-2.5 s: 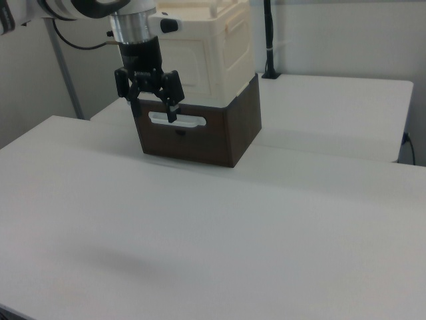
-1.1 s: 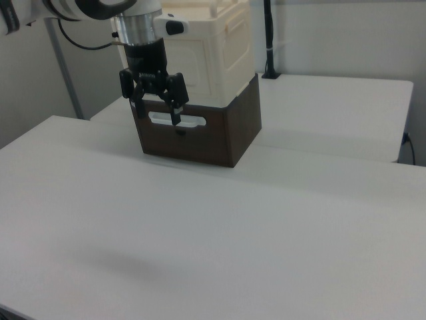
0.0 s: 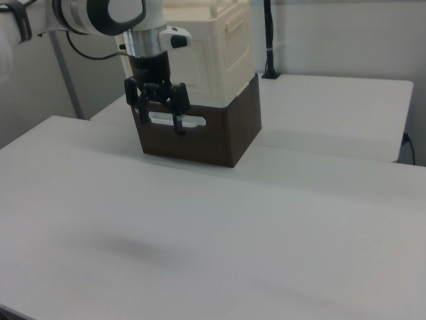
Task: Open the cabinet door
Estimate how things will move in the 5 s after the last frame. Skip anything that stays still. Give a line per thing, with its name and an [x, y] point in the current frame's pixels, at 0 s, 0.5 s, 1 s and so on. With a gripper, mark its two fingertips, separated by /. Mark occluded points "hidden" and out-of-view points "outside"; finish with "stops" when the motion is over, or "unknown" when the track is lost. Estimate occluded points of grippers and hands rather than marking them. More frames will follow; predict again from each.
gripper: [178, 129]/[147, 124] [187, 127]/[157, 123] [165, 97]/[135, 96] [153, 74]/[127, 74] [142, 65]/[117, 64] [134, 59]/[109, 57] [137, 67]/[115, 65] [141, 69]/[123, 68] [140, 65]/[128, 65] [139, 65]/[131, 65] [138, 66]/[131, 66]

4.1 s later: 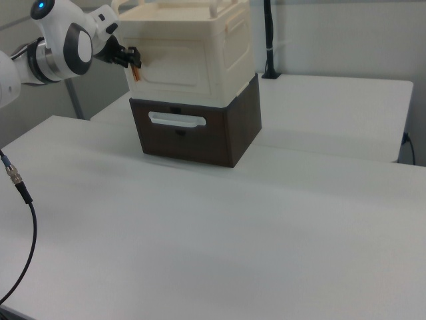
gripper: [140, 65]/[128, 65] [138, 65]/[131, 66] [138, 66]/[131, 66] [135, 64]/[129, 64] [134, 63]/[128, 64] [134, 65]/[123, 66] [135, 68]/[129, 69] [135, 68]/[131, 68] [135, 69]/[131, 69] [132, 72]/[128, 73] [130, 73]/[127, 74]

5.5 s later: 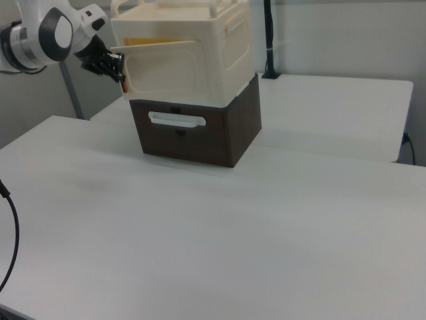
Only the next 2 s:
cream cabinet door with orange handle: [162, 71] [165, 77] [168, 82] [171, 87] [176, 88]
gripper: [124, 79]/[120, 80] [122, 89]/[117, 90] [147, 100]/[125, 101] [161, 105]/[129, 102] [160, 108]/[129, 101]

